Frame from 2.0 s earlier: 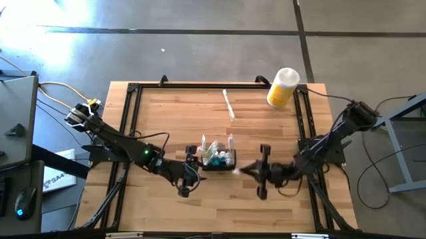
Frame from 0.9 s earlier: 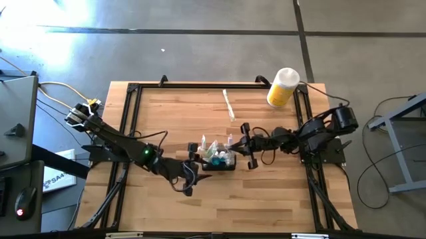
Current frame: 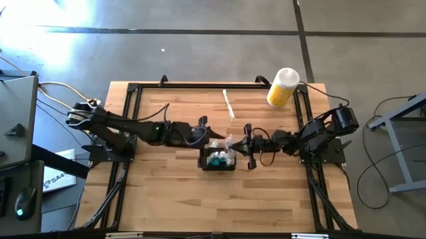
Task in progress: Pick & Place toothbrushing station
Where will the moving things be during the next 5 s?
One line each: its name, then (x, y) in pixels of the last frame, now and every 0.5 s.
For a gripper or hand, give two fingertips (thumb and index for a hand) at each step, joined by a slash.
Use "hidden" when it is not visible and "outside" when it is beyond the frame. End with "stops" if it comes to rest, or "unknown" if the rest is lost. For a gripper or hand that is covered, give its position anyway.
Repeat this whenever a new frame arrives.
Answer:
robot's left gripper: (224, 140)/(225, 149) (228, 141)/(228, 151) (230, 143)/(230, 152) (229, 143)/(229, 152) (228, 144)/(228, 153) (227, 144)/(227, 153) (227, 144)/(227, 153) (227, 144)/(227, 153) (220, 148)/(220, 157) (205, 148)/(204, 157) (199, 161)/(196, 170)
robot's right gripper: (229, 147)/(229, 147) (229, 152)/(229, 152) (229, 150)/(229, 150) (231, 150)/(231, 148) (232, 158)/(232, 149) (234, 157)/(235, 148) (234, 158)/(235, 149) (237, 166)/(237, 157) (244, 148)/(248, 139) (245, 132)/(251, 125) (247, 115)/(254, 108)

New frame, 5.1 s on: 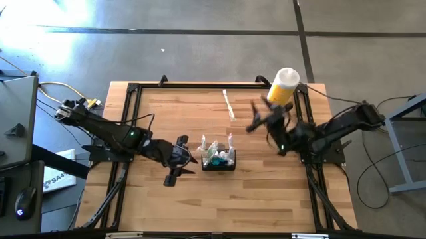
white wrapped toothbrush: (229, 106) (229, 106) (229, 106) (229, 106) (229, 106) (229, 106) (230, 105) (234, 105) hidden (249, 104) (256, 122)
robot's right gripper: (249, 104)/(258, 99) (238, 83)/(245, 77) (233, 85)/(238, 81) (227, 99)/(232, 95) (228, 103)/(233, 100) (228, 106)/(233, 102) (232, 108)/(236, 105) (240, 110)/(241, 110) (253, 115)/(253, 114) (256, 111)/(256, 110) (260, 127)/(261, 126)

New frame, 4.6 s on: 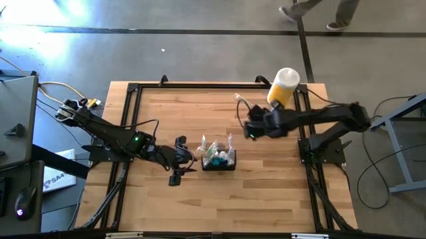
white wrapped toothbrush: (249, 104) (258, 127) (267, 149) (258, 156) (249, 163) (242, 170) (240, 176) (237, 176) (234, 176) (232, 176) (230, 176)
robot's left gripper: (197, 160)/(196, 169) (202, 161)/(201, 170) (218, 163)/(217, 173) (231, 155)/(230, 165) (231, 158)/(230, 168) (231, 161)/(229, 170) (230, 163)/(228, 172) (231, 170)/(228, 180) (232, 171)/(229, 181) (232, 172)/(228, 182) (230, 177)/(230, 177)
robot's right gripper: (258, 111)/(259, 111) (261, 132)/(261, 131) (262, 145)/(262, 145) (253, 161)/(253, 160) (249, 164)/(250, 163) (242, 167)/(242, 166) (237, 177)/(237, 176) (235, 173)/(235, 172) (233, 172)/(233, 171) (232, 173)/(232, 172) (231, 176)/(232, 174)

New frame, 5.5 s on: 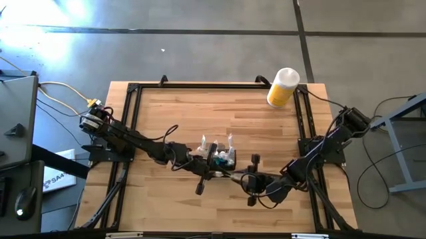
white wrapped toothbrush: (230, 176) (229, 179) (224, 186) (212, 175) (208, 168) (206, 162) (204, 156) (204, 157) stops
robot's left gripper: (230, 177)/(230, 177) (230, 178)/(229, 178) (227, 185)/(227, 185) (220, 178)/(220, 178) (208, 152)/(208, 152) (206, 155)/(206, 155) (207, 154)/(207, 154) (207, 155)/(207, 155) (210, 155)/(210, 157) (211, 159)/(211, 161) (213, 158)/(213, 162)
robot's right gripper: (232, 178)/(232, 172) (233, 183)/(235, 171) (238, 186)/(240, 173) (244, 193)/(245, 180) (244, 188)/(244, 176) (242, 192)/(241, 180) (242, 194)/(241, 181) (244, 198)/(242, 185) (241, 191)/(239, 179) stops

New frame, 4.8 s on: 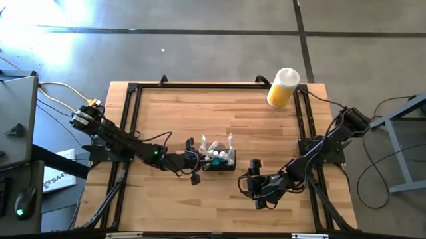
robot's left gripper: (212, 159)/(212, 161) (212, 155)/(213, 162) (214, 158)/(215, 165) (214, 158)/(214, 165) (209, 157)/(209, 164) (208, 159)/(208, 166) (206, 151)/(206, 159) (189, 147)/(189, 147) (165, 130)/(165, 130) (159, 133)/(159, 133) (162, 138)/(162, 138)
robot's right gripper: (240, 190)/(239, 178) (242, 189)/(242, 176) (243, 191)/(242, 179) (244, 194)/(243, 181) (244, 192)/(242, 180) (244, 188)/(243, 181) (245, 182)/(245, 182) (261, 172)/(261, 172) (275, 149)/(275, 149) (274, 146)/(274, 146) (269, 147)/(269, 147)

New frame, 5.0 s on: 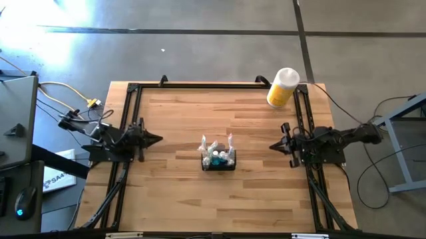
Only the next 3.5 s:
human hand: outside outside outside outside outside (2, 212)/(9, 202) (7, 212)/(16, 197) (11, 211)/(21, 193)
robot's left gripper: (162, 138)/(162, 138) (166, 143)/(166, 143) stops

